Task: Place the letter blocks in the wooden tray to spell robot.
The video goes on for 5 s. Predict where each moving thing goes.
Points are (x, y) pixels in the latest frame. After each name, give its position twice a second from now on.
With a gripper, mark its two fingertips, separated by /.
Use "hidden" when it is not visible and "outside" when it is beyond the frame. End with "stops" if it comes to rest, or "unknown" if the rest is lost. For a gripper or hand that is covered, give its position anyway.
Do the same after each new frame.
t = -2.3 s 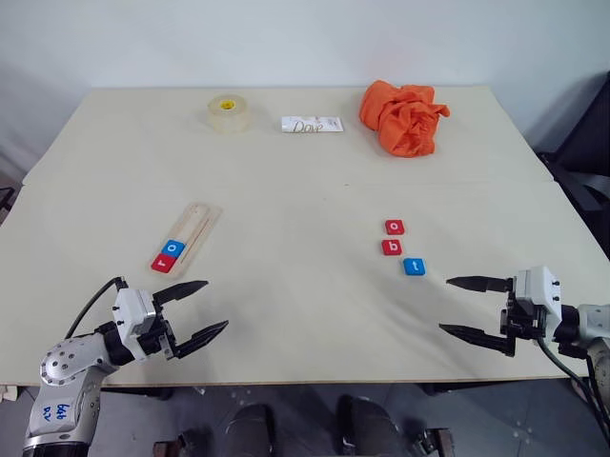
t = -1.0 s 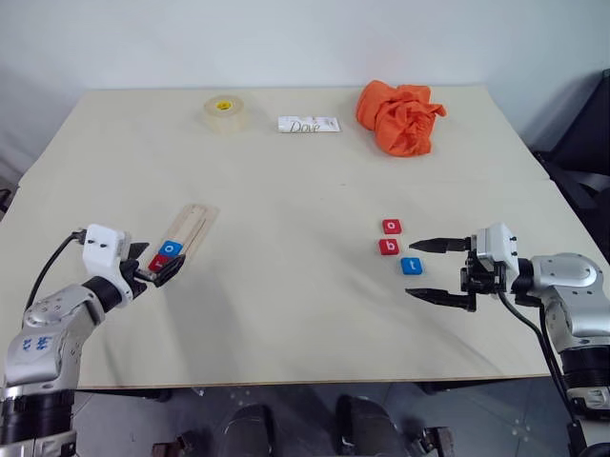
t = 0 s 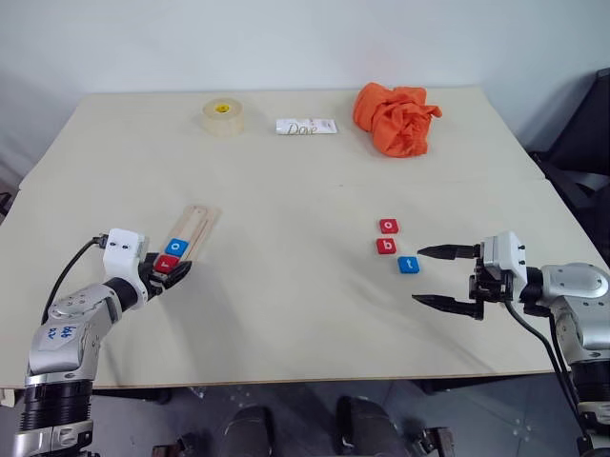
wooden tray: (188, 240) (270, 260) (325, 286) (340, 299) (341, 300) (341, 300) (341, 299) (340, 299) (339, 299) stops
red letter r block: (166, 264) (235, 272) (285, 286) (300, 293) (303, 294) (304, 295) (303, 295) (303, 294) (301, 294) (299, 295) (296, 295)
blue letter o block: (176, 248) (254, 262) (308, 282) (323, 293) (325, 295) (326, 296) (325, 296) (325, 295) (323, 295) stops
red letter b block: (386, 246) (389, 247) (388, 247) (388, 247) (389, 247) (390, 247) (390, 246) (389, 246) (388, 245) (395, 238) (416, 260)
left gripper: (160, 254)/(192, 262) (240, 256)/(255, 284) (296, 270)/(301, 306) (313, 276)/(315, 315) (292, 266)/(295, 311) (264, 271)/(264, 320) (255, 278)/(254, 327) (256, 274)/(255, 324) (258, 271)/(257, 321) (254, 269)/(254, 318) (249, 271)/(250, 318)
right gripper: (417, 251)/(412, 296) (426, 256)/(417, 299) (437, 265)/(424, 308) (441, 267)/(426, 310) (448, 256)/(426, 292) (435, 249)/(404, 272) (424, 251)/(389, 267) (411, 240)/(379, 252) (394, 235)/(370, 244) (399, 233)/(381, 240) (424, 257)/(405, 262)

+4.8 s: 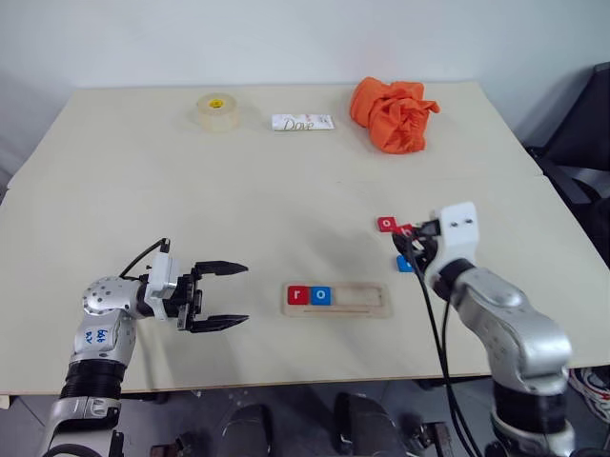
red letter b block: (403, 231) (428, 290) (422, 294) (421, 294) (418, 290) (415, 287) (385, 283) (346, 292) (341, 293) stops
left gripper: (249, 268)/(250, 317) (249, 274)/(250, 319) (252, 276)/(253, 323) (257, 282)/(256, 330) (255, 286)/(256, 336) (254, 290)/(256, 341) (251, 290)/(253, 340) (248, 290)/(250, 340) (247, 291)/(250, 342) (247, 289)/(251, 339) (248, 285)/(251, 334)
right gripper: (411, 229)/(393, 234) (436, 285)/(414, 290) (430, 285)/(404, 296) (430, 271)/(414, 308) (424, 273)/(414, 303) (418, 276)/(415, 298) (388, 272)/(384, 293) (349, 280)/(345, 302) (344, 280)/(340, 302) (341, 276)/(337, 305) (341, 268)/(337, 311)

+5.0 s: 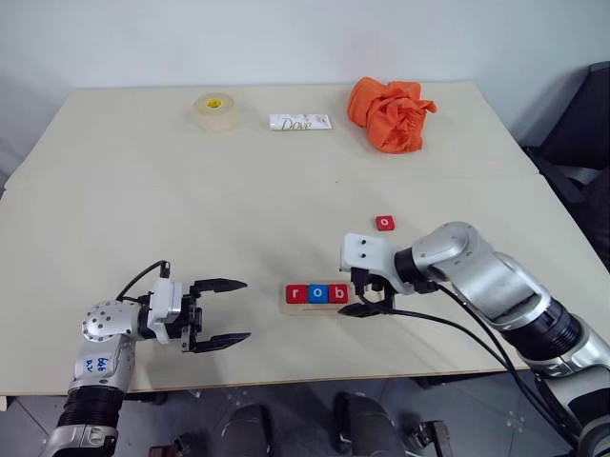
red letter o block: (385, 223) (391, 225) (390, 225) (391, 225) (391, 224) (383, 221) (392, 221) (418, 256) (425, 289) (421, 291) (421, 292)
left gripper: (248, 285)/(251, 334) (250, 278)/(254, 326) (251, 273)/(253, 320) (249, 273)/(252, 320) (247, 276)/(251, 324) (247, 278)/(252, 327) (249, 276)/(253, 324) (252, 276)/(254, 324) (250, 277)/(251, 324) (253, 283)/(254, 332) (252, 292)/(254, 342)
right gripper: (341, 268)/(337, 311) (401, 259)/(386, 296) (461, 248)/(432, 276) (449, 238)/(419, 263) (415, 218)/(384, 231) (392, 215)/(371, 222) (399, 215)/(383, 223) (426, 251)/(407, 257) (438, 279)/(412, 290) (433, 273)/(410, 301) (419, 276)/(419, 311)

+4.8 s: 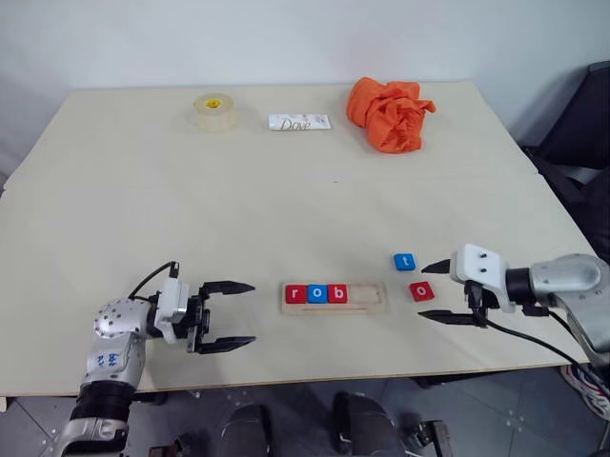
red letter o block: (421, 291) (420, 294) (409, 276) (374, 288) (359, 291) stops
left gripper: (255, 288)/(256, 338) (247, 297)/(252, 348) (251, 285)/(254, 334) (250, 287)/(254, 336) (248, 290)/(253, 340) (246, 290)/(253, 339) (247, 282)/(254, 331) (250, 276)/(255, 323) (250, 274)/(253, 321) (247, 276)/(250, 324) (245, 278)/(247, 327)
right gripper: (421, 271)/(417, 313) (417, 283)/(420, 308) (411, 266)/(409, 288) (377, 276)/(376, 299) (361, 279)/(361, 301) (356, 278)/(356, 300) (359, 268)/(360, 306) (390, 265)/(382, 304) (441, 273)/(412, 298) (427, 262)/(394, 272) (416, 258)/(395, 265)

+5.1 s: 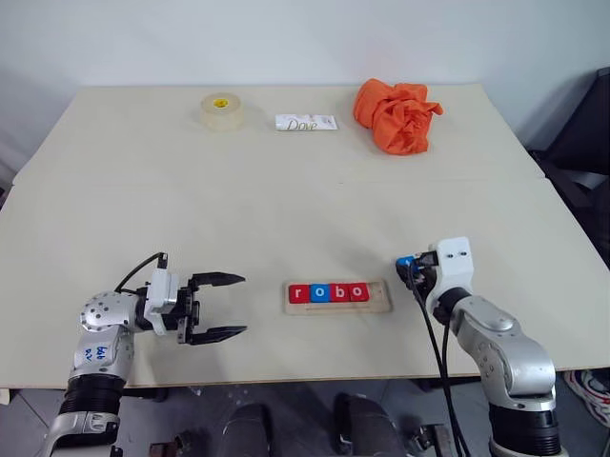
blue letter t block: (407, 264) (414, 269) (415, 284) (417, 285) (415, 284) (396, 274) (386, 285) (376, 294) (372, 290) (369, 290) (366, 290)
left gripper: (245, 279)/(247, 328) (247, 274)/(249, 322) (251, 271)/(253, 318) (257, 274)/(258, 321) (258, 282)/(258, 331) (256, 281)/(258, 330) (255, 286)/(259, 336) (255, 287)/(259, 337) (255, 287)/(260, 335) (249, 281)/(256, 329) (239, 273)/(249, 319)
right gripper: (415, 258)/(396, 265) (423, 262)/(403, 269) (421, 272)/(403, 285) (415, 263)/(402, 297) (412, 271)/(408, 295) (393, 263)/(391, 284) (383, 274)/(381, 295) (371, 283)/(371, 305) (368, 279)/(368, 300) (378, 275)/(380, 301) (399, 269)/(401, 305)

